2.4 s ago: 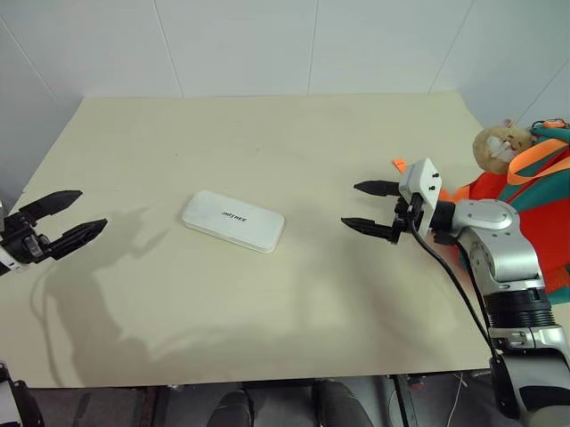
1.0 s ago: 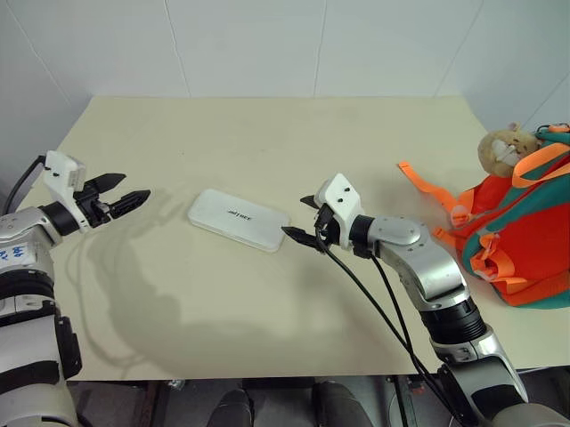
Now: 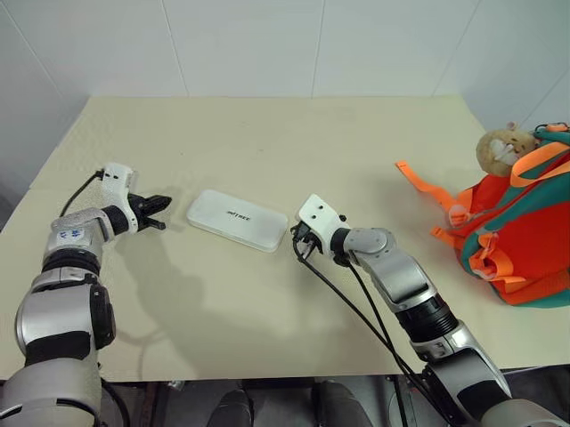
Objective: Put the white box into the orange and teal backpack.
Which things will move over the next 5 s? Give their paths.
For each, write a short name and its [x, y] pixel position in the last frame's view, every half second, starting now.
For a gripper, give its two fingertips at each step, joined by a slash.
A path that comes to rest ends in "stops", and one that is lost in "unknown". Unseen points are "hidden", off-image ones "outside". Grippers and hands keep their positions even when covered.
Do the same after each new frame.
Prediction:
white box: [235, 221] [235, 221] [235, 221] [235, 221] [235, 221] [241, 223] [249, 231] [263, 241] [270, 251] stops
left gripper: [172, 198]/[163, 197] [182, 196]/[172, 194] [190, 196]/[166, 192] [189, 197]/[162, 197] [190, 198]/[163, 201] [197, 202]/[174, 204] [203, 213]/[183, 210] [212, 232]/[191, 225] [216, 246]/[195, 240] stops
right gripper: [290, 230]/[313, 213] [283, 239]/[303, 221] [281, 244]/[302, 222] [280, 237]/[299, 216] [282, 230]/[299, 212] [291, 232]/[308, 212] [301, 235]/[315, 216] [316, 239]/[328, 220] [322, 244]/[335, 223] [319, 248]/[331, 229] [319, 246]/[331, 228]

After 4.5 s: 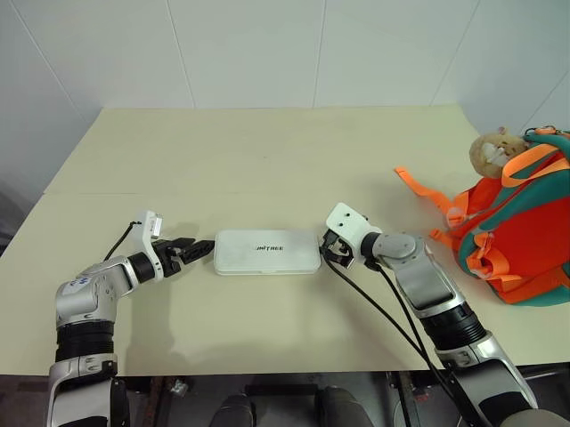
white box: [267, 252] [268, 252] [265, 253] [261, 255] [263, 256] [264, 255] [266, 254] [267, 254] [269, 258] [267, 260] [253, 264]
left gripper: [216, 243]/[196, 239] [216, 243]/[197, 238] [205, 242]/[184, 236] [195, 241]/[171, 234] [189, 234]/[167, 231] [193, 235]/[183, 240] [196, 228]/[190, 241] [206, 225]/[201, 242] [224, 222]/[222, 241] [234, 217]/[233, 235] [207, 230]/[204, 250]
right gripper: [319, 248]/[331, 229] [319, 246]/[331, 228] [317, 243]/[330, 225] [315, 240]/[329, 223] [320, 232]/[335, 215] [332, 239]/[348, 221] [325, 245]/[340, 225] [320, 247]/[334, 227] stops

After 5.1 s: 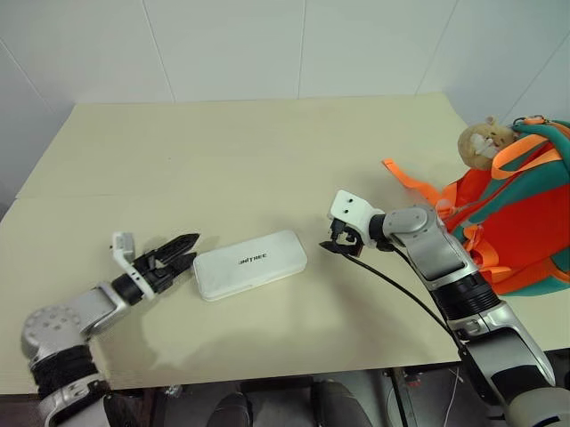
white box: [250, 265] [258, 261] [266, 257] [272, 253] [266, 244] [261, 239] [254, 229] [252, 225] [248, 225] [252, 217] [261, 223]
left gripper: [199, 234]/[197, 254] [208, 234]/[206, 254] [217, 235]/[215, 254] [224, 231]/[222, 249] [238, 227]/[234, 242] [236, 226]/[232, 238] [227, 216]/[224, 229] [223, 210]/[220, 223] [218, 207]/[215, 220] [224, 197]/[221, 210] [234, 204]/[231, 216]
right gripper: [319, 244]/[333, 225] [320, 244]/[333, 225] [321, 244]/[333, 225] [322, 244]/[333, 225] [319, 246]/[330, 227] [318, 242]/[330, 223] [320, 227]/[339, 209] [331, 208]/[357, 189] [348, 189]/[383, 173] [395, 189]/[436, 186] [436, 206]/[476, 206]

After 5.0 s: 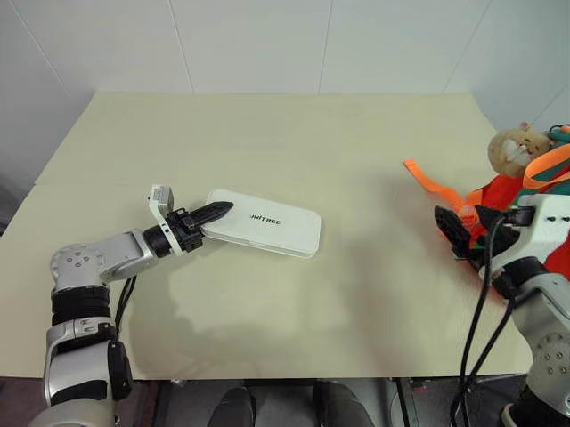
white box: [261, 223] [262, 223] [260, 223] [256, 224] [254, 226] [251, 227] [252, 227] [249, 226] [250, 225] [248, 223] [244, 219]
orange and teal backpack: [525, 222] [525, 222] [523, 216] [519, 204] [517, 199] [515, 193] [515, 192] [509, 191] [505, 188] [503, 184] [501, 180]
left gripper: [234, 204]/[231, 216] [235, 203]/[232, 216] [232, 204]/[229, 216] [228, 206]/[224, 219] [225, 209]/[221, 221] [222, 211]/[219, 224] [224, 210]/[220, 223] [220, 210]/[217, 222] [221, 209]/[217, 222] [217, 207]/[213, 220] [212, 205]/[208, 217]
right gripper: [436, 206]/[476, 206] [466, 218]/[507, 220] [466, 207]/[505, 212] [452, 185]/[490, 189] [450, 180]/[487, 183] [448, 174]/[484, 177] [454, 158]/[488, 165] [457, 158]/[492, 166] [455, 147]/[490, 158] [445, 145]/[482, 153] [431, 150]/[471, 151]

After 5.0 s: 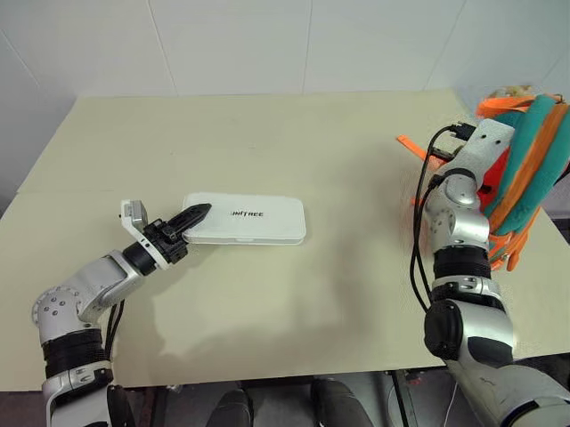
white box: [244, 219] [240, 221] [236, 221] [223, 205] [208, 209] [191, 215] [183, 199] [185, 171] [157, 151] [164, 142] [173, 158]
orange and teal backpack: [501, 180] [488, 169] [476, 165] [370, 176] [354, 215] [351, 196] [346, 221] [346, 223] [346, 219] [343, 214] [342, 212]
left gripper: [212, 205]/[208, 217] [208, 207]/[205, 220] [205, 206]/[201, 219] [190, 190]/[187, 203] [175, 194]/[173, 206] [159, 201]/[158, 213] [150, 185]/[149, 197] [149, 155]/[148, 167] [117, 132]/[119, 145] [119, 120]/[121, 130] [130, 145]/[126, 143]
right gripper: [431, 150]/[471, 151] [415, 142]/[449, 144] [396, 143]/[420, 153] [311, 197]/[335, 196] [348, 282]/[354, 245] [357, 250]/[365, 214] [358, 285]/[366, 240] [358, 287]/[365, 243] [352, 279]/[359, 239] [346, 270]/[353, 232] [345, 265]/[351, 228]

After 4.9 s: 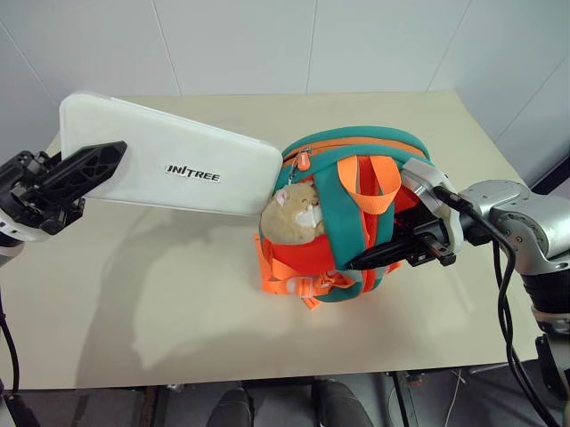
white box: [171, 157] [182, 160] [194, 162] [212, 172] hidden hidden hidden hidden hidden hidden hidden
left gripper: [126, 144]/[124, 143] [143, 149]/[134, 141] [160, 154]/[144, 139] [183, 165]/[161, 145] [228, 179]/[209, 160] [272, 193]/[258, 176] [299, 204]/[287, 186] [290, 200]/[278, 180] [281, 197]/[268, 174] [270, 175]/[250, 159] [275, 147]/[250, 123]
right gripper: [346, 265]/[352, 228] [343, 264]/[350, 227] [341, 263]/[348, 226] [338, 263]/[346, 225] [335, 261]/[343, 223] [332, 259]/[340, 222] [329, 258]/[338, 222] [328, 258]/[336, 222] stops

